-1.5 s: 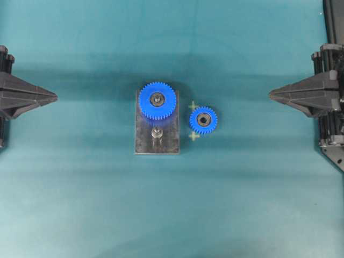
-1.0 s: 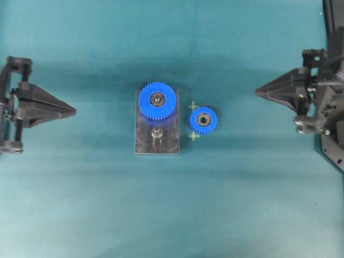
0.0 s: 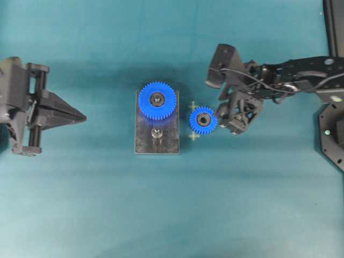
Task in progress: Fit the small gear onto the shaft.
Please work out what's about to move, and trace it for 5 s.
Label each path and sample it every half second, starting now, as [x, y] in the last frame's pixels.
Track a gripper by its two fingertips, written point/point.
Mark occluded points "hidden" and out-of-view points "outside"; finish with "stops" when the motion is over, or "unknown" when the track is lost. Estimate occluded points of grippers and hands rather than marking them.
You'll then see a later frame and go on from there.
small blue gear: [203, 120] [203, 120] [203, 120] [189, 121] [171, 123] [159, 126] [156, 130] stops
robot's left gripper: [83, 118]/[83, 120] [90, 117]/[90, 119] [92, 119]/[92, 120] stops
robot's right gripper: [216, 119]/[223, 99] [206, 122]/[217, 97] [205, 124]/[215, 101] [205, 119]/[209, 108] [185, 119]/[190, 107] [159, 124]/[163, 112] [158, 126]/[162, 114] [157, 125]/[161, 113] [156, 125]/[164, 103] [150, 113]/[150, 113] [163, 115]/[163, 115]

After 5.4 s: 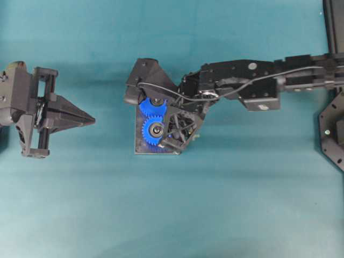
robot's right gripper: [171, 127]/[171, 127] [151, 119]/[151, 119] [175, 125]/[175, 125] [164, 119]/[164, 119] [156, 116]/[156, 116] [178, 136]/[178, 136] [155, 115]/[155, 115] [173, 121]/[173, 121] [192, 121]/[192, 121] [163, 112]/[163, 111] [167, 119]/[167, 119]

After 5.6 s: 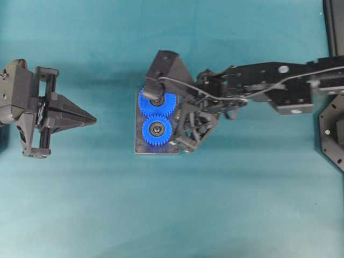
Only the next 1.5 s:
robot's left gripper: [93, 120]/[93, 121] [94, 120]/[94, 121] [95, 120]/[94, 121] [101, 123]/[101, 124]
robot's right gripper: [179, 122]/[179, 122] [179, 115]/[179, 115] [182, 115]/[182, 115] [183, 118]/[183, 118]

